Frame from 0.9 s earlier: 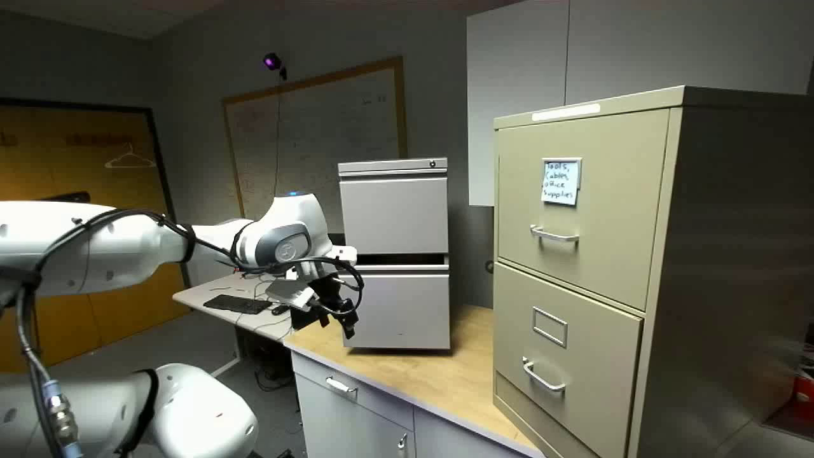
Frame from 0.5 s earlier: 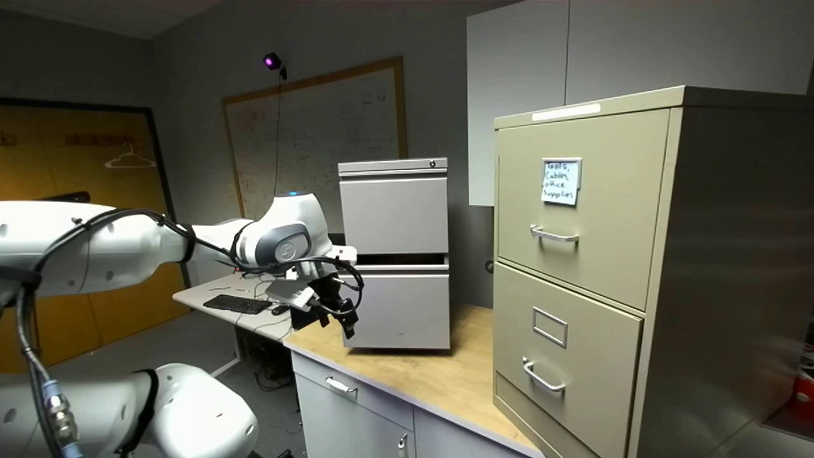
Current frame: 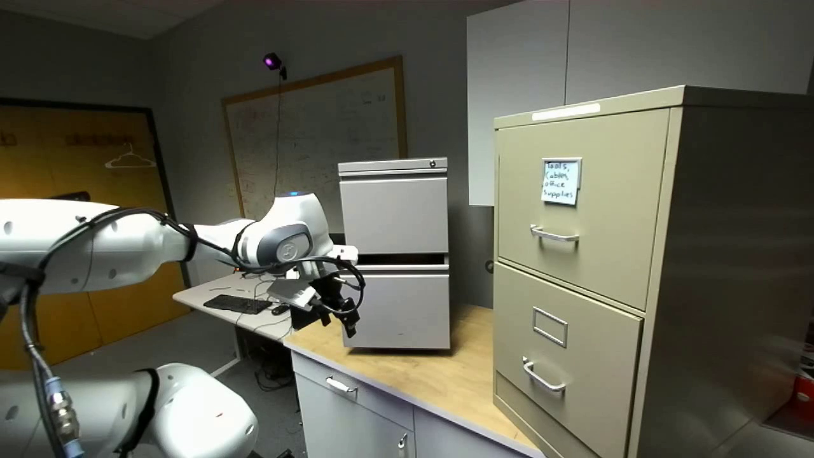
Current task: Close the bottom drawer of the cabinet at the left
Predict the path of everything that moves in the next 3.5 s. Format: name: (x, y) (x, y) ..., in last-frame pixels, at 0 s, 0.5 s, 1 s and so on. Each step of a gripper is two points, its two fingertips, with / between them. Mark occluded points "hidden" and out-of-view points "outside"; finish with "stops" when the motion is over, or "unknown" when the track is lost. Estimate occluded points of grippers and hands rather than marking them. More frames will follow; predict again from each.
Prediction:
gripper: (352, 335)/(329, 325) (369, 318)/(348, 310) (382, 297)/(374, 295) (386, 283)/(385, 283) (390, 272)/(388, 272) (390, 279)/(389, 279) (391, 276)/(390, 275) (393, 270)/(392, 270)

